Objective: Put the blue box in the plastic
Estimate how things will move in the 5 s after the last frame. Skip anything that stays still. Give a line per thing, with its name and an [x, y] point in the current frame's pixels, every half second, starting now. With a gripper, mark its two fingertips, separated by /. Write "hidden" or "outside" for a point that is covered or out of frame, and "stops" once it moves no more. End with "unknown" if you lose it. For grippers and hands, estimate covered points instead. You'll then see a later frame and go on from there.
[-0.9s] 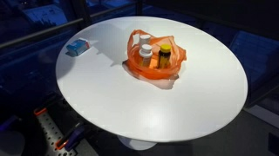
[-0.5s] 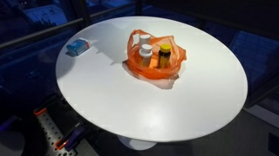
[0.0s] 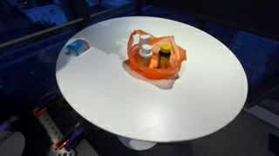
blue box: [78, 47] [78, 47] [78, 47] [78, 47] [78, 47] [78, 47] [79, 48] [91, 41] [107, 33] [119, 28] [129, 28]
black robot gripper: outside [51, 11]/[69, 16] [57, 24]/[73, 30] [59, 29]/[75, 34] [64, 35]/[80, 40] [67, 41]/[83, 46] [72, 44]/[84, 49] [85, 38]/[96, 44] [101, 29]/[112, 36] [113, 25]/[125, 32] [122, 24]/[134, 32]

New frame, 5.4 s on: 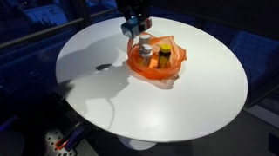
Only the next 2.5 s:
blue box: [136, 27] [149, 29] [159, 33] [164, 37] [162, 38] [161, 46]
black robot gripper: [129, 23]/[142, 31] [142, 25]/[154, 33] [152, 29]/[164, 38] [157, 32]/[169, 41] [154, 31]/[166, 40] [151, 31]/[166, 39]

